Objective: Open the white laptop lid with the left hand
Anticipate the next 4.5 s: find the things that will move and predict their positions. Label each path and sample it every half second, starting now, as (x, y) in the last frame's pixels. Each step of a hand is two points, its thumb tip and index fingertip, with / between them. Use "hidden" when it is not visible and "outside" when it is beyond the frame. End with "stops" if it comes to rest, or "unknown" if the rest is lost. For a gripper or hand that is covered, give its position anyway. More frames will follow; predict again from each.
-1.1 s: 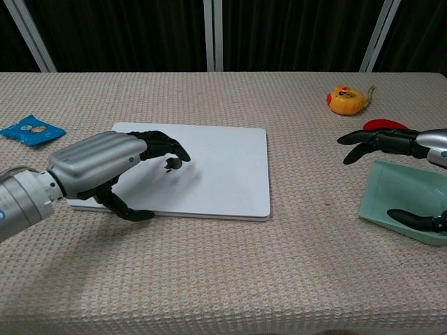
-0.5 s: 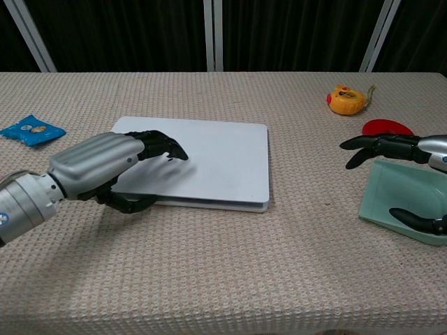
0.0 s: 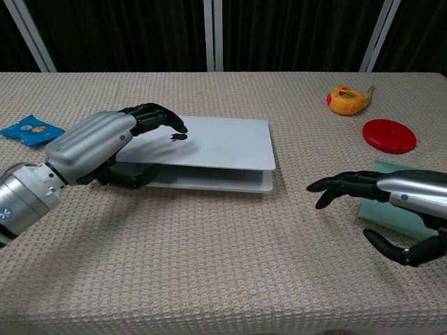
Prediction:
white laptop: (182, 154) (185, 147) (185, 147) (185, 151) (193, 140) (198, 118) (201, 100) (203, 92) stops
left robot hand: (159, 166)/(186, 132) (163, 154)/(191, 118) (161, 154)/(189, 117) (167, 147)/(193, 111) (173, 105)/(197, 68) (174, 67)/(203, 31) (182, 27)/(202, 10) (167, 14)/(189, 0) (149, 8)/(169, 0) (96, 6)/(115, 0)
right robot hand: (364, 231)/(307, 188) (332, 219)/(281, 184) (311, 199)/(265, 167) (275, 213)/(232, 187) (267, 212)/(225, 188) (263, 208)/(222, 185) (262, 204)/(223, 181) (263, 198)/(223, 176) (280, 184)/(239, 158) (339, 156)/(294, 118)

